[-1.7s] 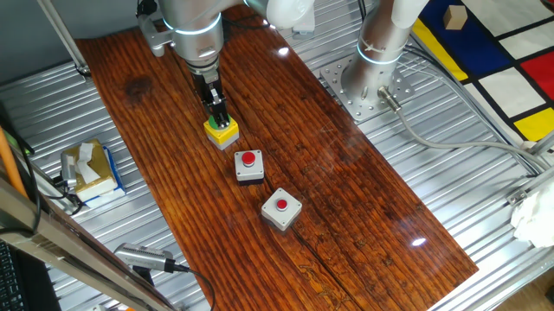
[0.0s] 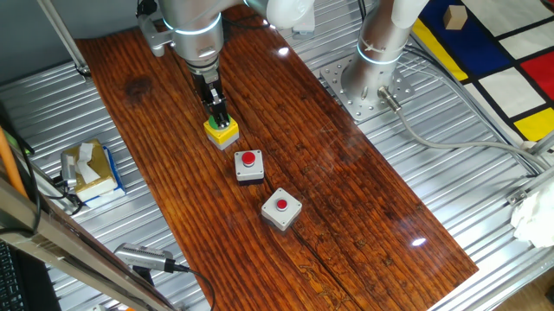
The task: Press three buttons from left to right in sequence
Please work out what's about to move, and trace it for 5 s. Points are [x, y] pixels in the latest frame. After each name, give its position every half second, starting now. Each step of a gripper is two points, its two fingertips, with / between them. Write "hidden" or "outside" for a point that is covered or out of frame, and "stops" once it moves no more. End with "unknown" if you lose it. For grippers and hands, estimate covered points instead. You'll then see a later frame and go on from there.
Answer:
gripper: [221, 126]/[205, 97] [218, 123]/[209, 103] [214, 118]/[212, 111] [212, 114]/[212, 114] [209, 110]/[209, 110] [205, 104]/[205, 104] [201, 101]/[201, 101] [201, 105]/[201, 105] [202, 106]/[201, 105] [202, 110]/[198, 103] [207, 113]/[194, 96]

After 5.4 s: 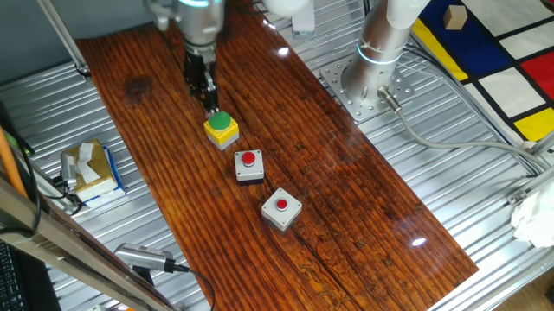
gripper: [208, 115]/[194, 96] [211, 121]/[196, 99] [212, 124]/[197, 103] [220, 125]/[206, 103] [226, 123]/[211, 102] [233, 118]/[219, 97] [232, 116]/[219, 95] [226, 117]/[213, 97] [218, 117]/[209, 102] [214, 121]/[202, 101] [213, 119]/[202, 99]

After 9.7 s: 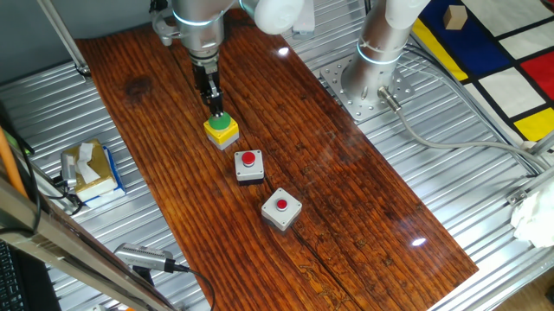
gripper: [215, 118]/[205, 98] [216, 119]/[205, 100] [217, 119]/[206, 100] [212, 115]/[203, 99] [211, 116]/[201, 96] [214, 126]/[206, 105] [217, 136]/[210, 114] [221, 146]/[215, 123] [218, 149]/[212, 125] stops

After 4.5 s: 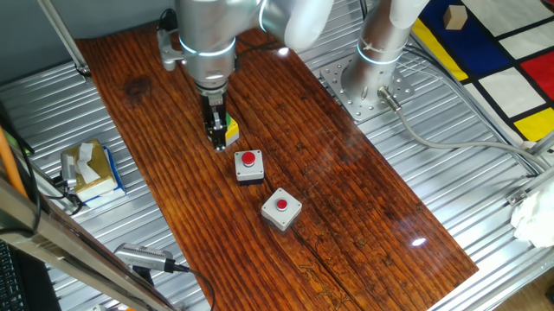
gripper: [218, 149]/[211, 125] [219, 149]/[210, 125] [219, 149]/[210, 125] [218, 150]/[210, 126] [220, 146]/[210, 129] [221, 145]/[209, 129] [221, 146]/[209, 130] [231, 153]/[218, 136] [233, 155]/[220, 139] [239, 155]/[227, 140] [244, 155]/[232, 139]

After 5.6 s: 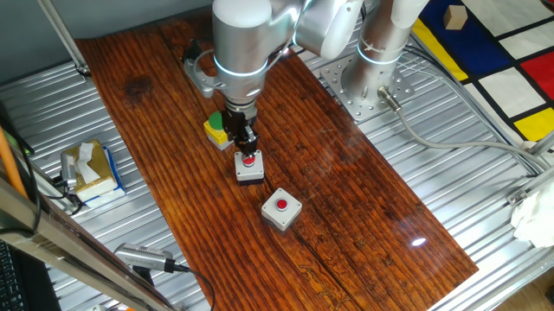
gripper: [244, 156]/[232, 140] [244, 157]/[232, 141] [245, 157]/[233, 141] [243, 155]/[231, 140] [244, 150]/[232, 135] [244, 167]/[233, 149] [248, 182]/[238, 163] [251, 192]/[242, 172] [258, 201]/[250, 181] [260, 199]/[252, 179] [261, 198]/[251, 178]

